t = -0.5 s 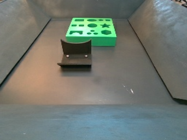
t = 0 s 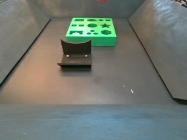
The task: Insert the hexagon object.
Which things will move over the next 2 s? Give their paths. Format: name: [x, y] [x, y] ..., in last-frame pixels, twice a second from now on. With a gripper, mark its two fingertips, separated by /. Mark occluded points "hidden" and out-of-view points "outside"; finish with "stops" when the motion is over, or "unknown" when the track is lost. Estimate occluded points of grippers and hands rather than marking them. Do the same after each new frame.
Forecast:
red hexagonal peg: [103, 0] [104, 7] [105, 14] [106, 21] [106, 27]
robot gripper: outside outside outside [99, 18]/[111, 21] [100, 25]/[112, 27]

